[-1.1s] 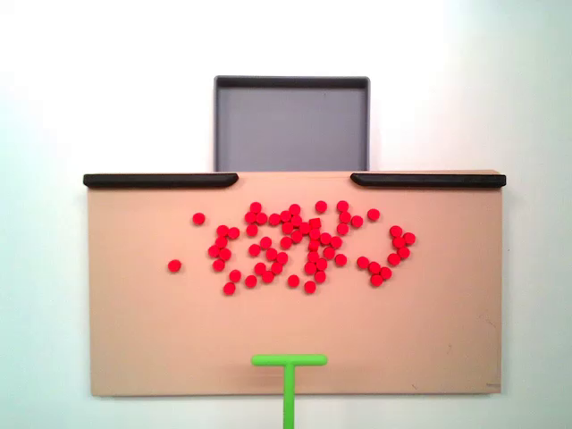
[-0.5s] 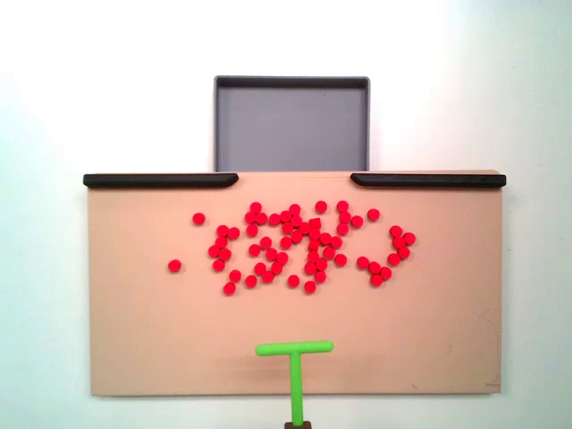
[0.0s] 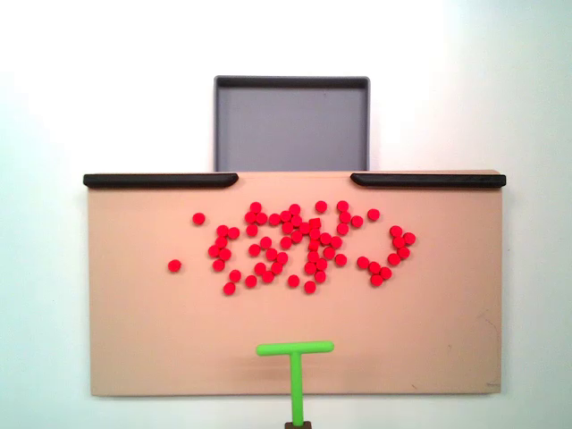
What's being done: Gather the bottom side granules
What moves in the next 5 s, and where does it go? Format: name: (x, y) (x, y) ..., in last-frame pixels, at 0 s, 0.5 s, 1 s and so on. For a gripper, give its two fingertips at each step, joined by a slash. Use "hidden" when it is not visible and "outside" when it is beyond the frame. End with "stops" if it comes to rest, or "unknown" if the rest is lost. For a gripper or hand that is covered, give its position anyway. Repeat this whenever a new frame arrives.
green T-shaped pusher: (297, 388) (302, 388) (305, 383) (303, 380) (302, 382) (304, 373) (303, 365) (302, 349) (300, 337) (300, 319) (307, 310)
black robot gripper: outside outside (286, 425)/(321, 427) (285, 420)/(321, 423) (284, 420)/(319, 423) (285, 403)/(320, 406) (285, 393)/(319, 396) (284, 376)/(318, 378) (283, 364)/(317, 366) (283, 346)/(317, 348) (287, 338)/(321, 341)

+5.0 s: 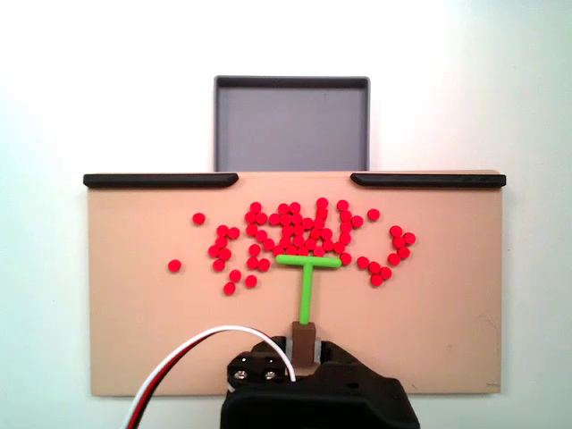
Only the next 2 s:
green T-shaped pusher: (307, 310) (301, 347) (294, 374) (291, 374) (289, 374)
black robot gripper: (287, 338)/(321, 341) (280, 381)/(317, 384) (272, 413)/(311, 417) (269, 414)/(308, 417) (267, 413)/(307, 416)

